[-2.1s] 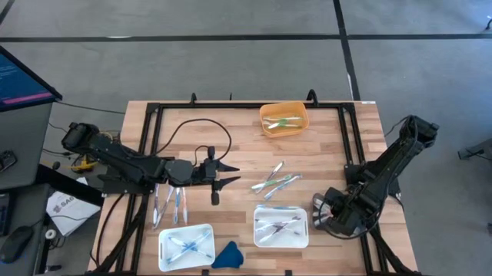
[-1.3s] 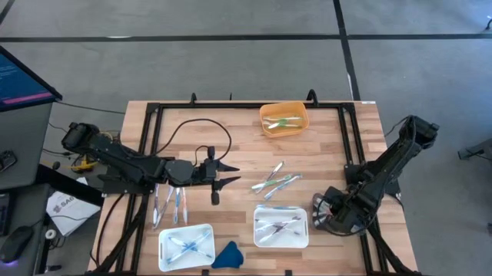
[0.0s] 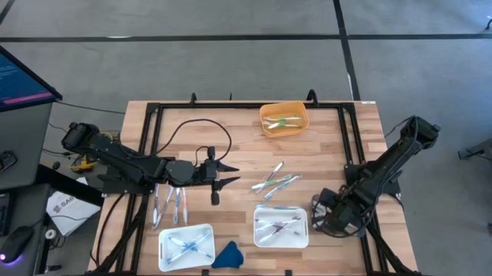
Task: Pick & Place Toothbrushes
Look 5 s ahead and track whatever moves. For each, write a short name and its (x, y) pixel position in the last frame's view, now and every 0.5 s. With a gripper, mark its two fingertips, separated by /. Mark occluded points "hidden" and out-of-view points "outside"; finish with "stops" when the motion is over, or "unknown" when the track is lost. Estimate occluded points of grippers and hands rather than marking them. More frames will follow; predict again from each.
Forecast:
robot's left gripper: (239, 170)/(240, 177) (239, 171)/(240, 177) (239, 171)/(240, 177) (237, 175)/(238, 181) (231, 186)/(232, 191) (224, 192)/(225, 196) (222, 201)/(222, 201) (220, 198)/(220, 198) (189, 201)/(189, 201) (167, 201)/(167, 201) (164, 201)/(167, 202)
robot's right gripper: (327, 219)/(332, 210) (331, 217)/(334, 209) (313, 216)/(313, 209) (284, 210)/(282, 202) (268, 198)/(266, 189) (269, 197)/(264, 190) (275, 192)/(269, 184) (272, 188)/(267, 181) (267, 174)/(263, 167) stops

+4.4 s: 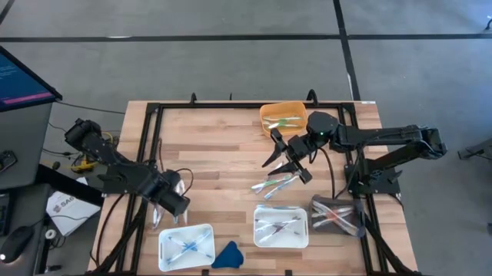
purple and white toothbrush: (165, 206) (165, 206) (165, 206) (166, 206) (168, 205) (170, 204) (172, 203) (182, 199) (189, 191) (200, 190) (213, 191)
robot's left gripper: (170, 200)/(170, 200) (164, 201)/(165, 201) (161, 200)/(169, 203) (164, 201)/(169, 203) (167, 202)/(168, 203) (173, 200)/(173, 200) (174, 198)/(175, 198) (188, 192)/(188, 192) (196, 182)/(196, 183) (210, 169)/(210, 169) (227, 167)/(227, 167)
robot's right gripper: (267, 174)/(263, 167) (267, 175)/(263, 168) (267, 175)/(263, 168) (267, 175)/(263, 168) (268, 175)/(263, 168) (268, 175)/(263, 168) (268, 176)/(263, 170) (272, 178)/(267, 172) (284, 197)/(278, 191) (291, 210)/(284, 204) (294, 220)/(287, 214)

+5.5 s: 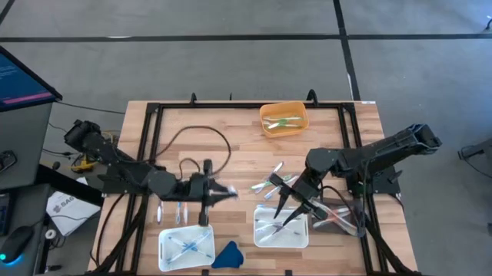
purple and white toothbrush: (225, 192) (230, 201) (235, 210) (240, 219) (241, 219) (243, 218) (249, 207) (249, 207) (250, 207) (251, 207) (261, 216)
robot's left gripper: (237, 192)/(237, 192) (228, 234)/(228, 234) (244, 221)/(244, 222) (245, 222)/(245, 222) (245, 223)/(245, 224) (248, 219)/(247, 219) (253, 208)/(252, 208) (253, 208)/(252, 209) (253, 208)/(252, 211) (236, 212)/(234, 218) (238, 201)/(237, 206)
robot's right gripper: (282, 225)/(275, 219) (271, 228)/(264, 222) (260, 226)/(254, 220) (255, 220)/(250, 213) (254, 219)/(248, 211) (255, 221)/(245, 206) (255, 221)/(245, 206) (252, 216)/(246, 207) (250, 213)/(249, 211) (250, 210)/(250, 208) (269, 219)/(268, 218)

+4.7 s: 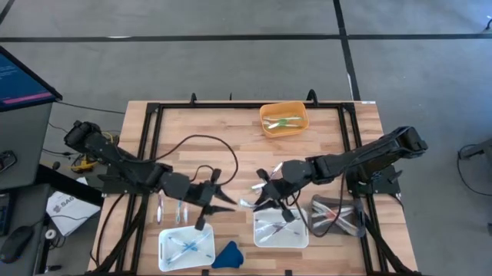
purple and white toothbrush: (251, 206) (267, 223) (279, 233) (279, 230) (279, 232) (281, 231) (280, 228) (279, 227) stops
robot's right gripper: (253, 211)/(252, 210) (281, 229)/(280, 228) (282, 229)/(281, 229) (281, 225)/(281, 224) (285, 233)/(284, 232) (286, 231)/(285, 230) (284, 227)/(284, 226) (286, 226)/(285, 225) (281, 225)/(280, 223) (279, 235)/(275, 227) (283, 243)/(274, 229)

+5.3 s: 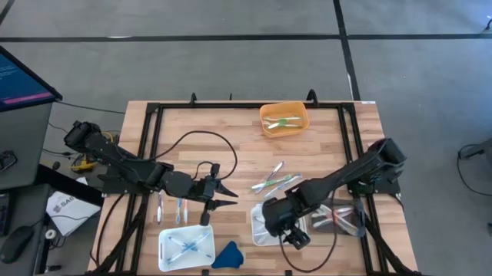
robot's left gripper: (238, 197)/(238, 202) (238, 197)/(238, 202) (239, 196)/(238, 201) (243, 186)/(243, 191) (260, 177)/(260, 182) (268, 170)/(269, 174) (275, 168)/(277, 171) (275, 169)/(276, 172) (274, 170)/(275, 173) stops
robot's right gripper: (283, 243)/(273, 229) (294, 261)/(280, 247) (295, 249)/(282, 234) (298, 225)/(287, 208) stops

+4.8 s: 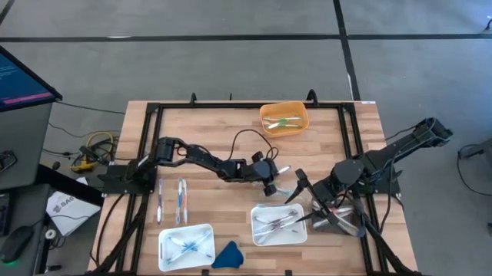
purple and white toothbrush: (271, 176) (270, 177) (269, 176) (270, 173) (263, 168) (251, 162) (247, 166) (245, 173) (244, 179) stops
robot's left gripper: (274, 173)/(275, 175) (273, 173)/(273, 173) (273, 173)/(273, 173) (274, 170)/(274, 170) (267, 165)/(267, 165) (252, 159)/(252, 159) (248, 165)/(248, 165) (246, 175)/(246, 175) stops
robot's right gripper: (297, 221)/(286, 205) (297, 221)/(286, 205) (297, 221)/(286, 205) (304, 231)/(291, 214) (296, 220)/(285, 203) (279, 207)/(273, 190) (265, 199)/(262, 184) (254, 201)/(250, 185) (251, 193)/(248, 177) (249, 185)/(248, 170) (240, 187)/(240, 172)

